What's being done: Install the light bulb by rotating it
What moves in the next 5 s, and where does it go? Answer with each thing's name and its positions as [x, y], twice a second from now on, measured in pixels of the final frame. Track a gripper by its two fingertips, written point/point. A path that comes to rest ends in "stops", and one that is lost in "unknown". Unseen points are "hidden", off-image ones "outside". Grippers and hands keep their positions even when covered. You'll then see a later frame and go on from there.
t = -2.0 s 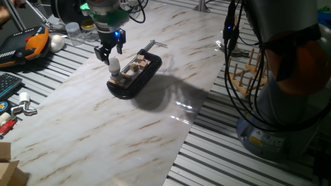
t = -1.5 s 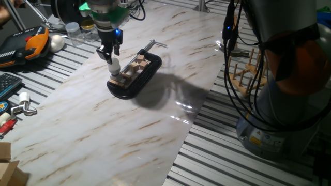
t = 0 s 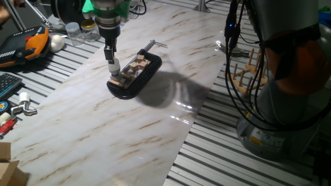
gripper: [111, 62]/[113, 52] [111, 63]/[113, 51] [111, 64]/[113, 52] [112, 65]/[114, 54] [112, 67]/[114, 56] [112, 67]/[115, 56] [112, 67]/[115, 56] [112, 67]/[115, 56] stops

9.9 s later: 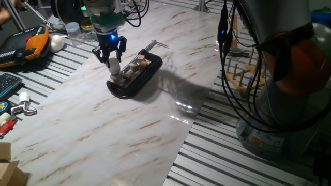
gripper: [108, 66]/[118, 61] [108, 66]/[118, 61] [108, 65]/[118, 61] [108, 65]/[118, 62] [107, 65]/[118, 62] [107, 65]/[119, 63] [105, 64]/[121, 61] [103, 60]/[120, 57] [103, 55]/[119, 51] [109, 51]/[116, 48] [112, 48]/[112, 48]

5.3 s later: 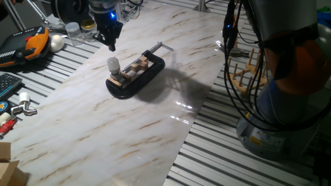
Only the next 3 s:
gripper: [112, 49]/[112, 49] [112, 52]/[112, 52] [113, 55]/[113, 55] [114, 56]/[114, 56] [116, 57]/[116, 57] [119, 55]/[119, 55] [119, 55]/[119, 55]

